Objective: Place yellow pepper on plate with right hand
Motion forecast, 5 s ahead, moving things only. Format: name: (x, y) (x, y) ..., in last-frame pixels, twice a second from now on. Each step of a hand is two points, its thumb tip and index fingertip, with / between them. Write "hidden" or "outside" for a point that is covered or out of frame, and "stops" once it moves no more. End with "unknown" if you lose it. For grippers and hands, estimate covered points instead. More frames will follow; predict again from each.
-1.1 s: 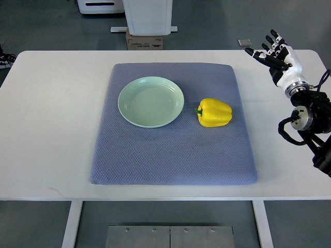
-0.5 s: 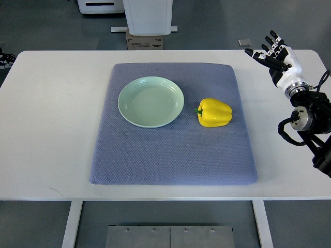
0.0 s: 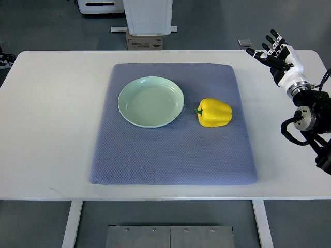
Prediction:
white and black robot hand: (247, 50)/(272, 30) (248, 50)/(272, 30) (248, 51)/(273, 31) (247, 52)/(271, 32) (234, 66)/(250, 32) (222, 86)/(224, 42) (216, 107)/(206, 61) (213, 121)/(198, 78) (212, 124)/(197, 82) (211, 127)/(197, 89) (210, 126)/(196, 99)

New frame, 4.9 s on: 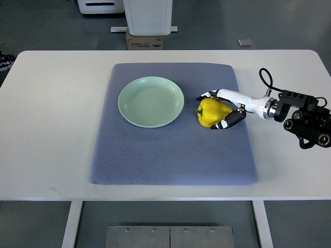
yellow bell pepper: (214, 113) (211, 108) (194, 87) (166, 91) (164, 95) (166, 96) (163, 99) stops
white and black robot hand: (211, 128)/(197, 99) (205, 119)/(195, 95) (188, 99)/(178, 74) (159, 103)/(149, 78) (156, 106)/(149, 83) (157, 106)/(152, 83) (156, 109)/(150, 71) (151, 102)/(148, 58) (174, 86)/(181, 49) (201, 72)/(219, 42) (215, 65)/(238, 41)

